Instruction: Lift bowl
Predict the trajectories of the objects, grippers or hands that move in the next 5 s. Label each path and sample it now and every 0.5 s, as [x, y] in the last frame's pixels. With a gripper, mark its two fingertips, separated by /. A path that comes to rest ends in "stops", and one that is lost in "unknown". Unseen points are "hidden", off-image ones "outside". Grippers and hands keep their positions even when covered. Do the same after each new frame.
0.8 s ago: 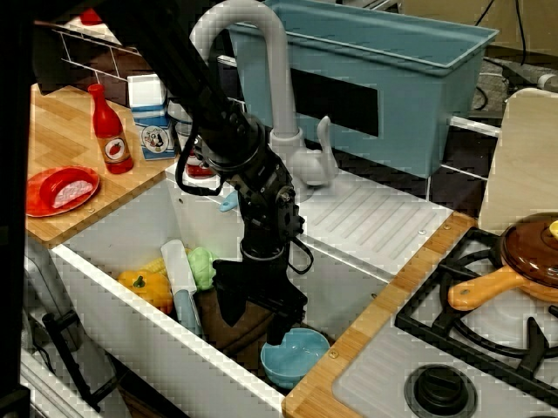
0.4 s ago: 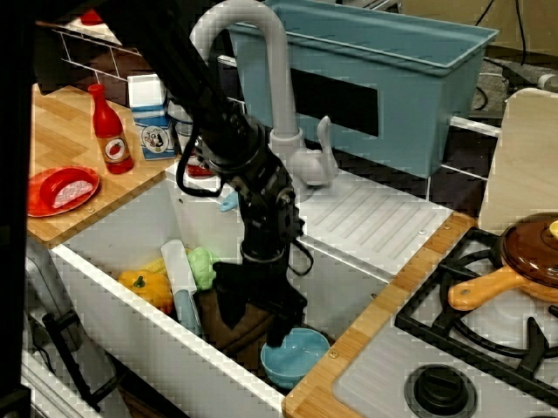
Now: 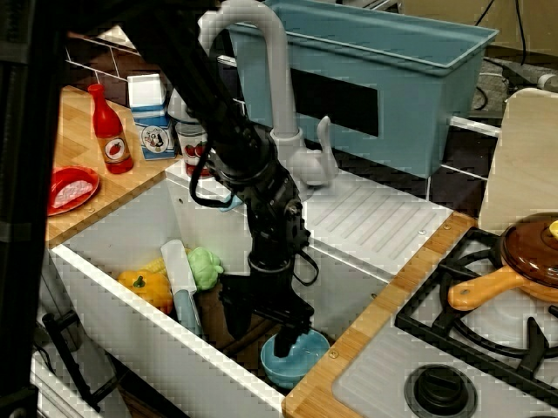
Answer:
light blue bowl: [295, 358] [295, 358] [295, 360] [283, 360] [275, 360] [273, 359] [271, 357] [270, 354] [276, 332] [281, 317] [286, 300]
black robot gripper: [237, 338]/[281, 356] [247, 344]/[290, 363] [244, 351]/[287, 371] [240, 357]/[266, 370] [236, 360]/[252, 368] [234, 356]/[248, 363] [232, 352]/[245, 358] [231, 346]/[243, 352] [236, 324]/[249, 330] [241, 308]/[254, 314] [244, 291]/[259, 297]

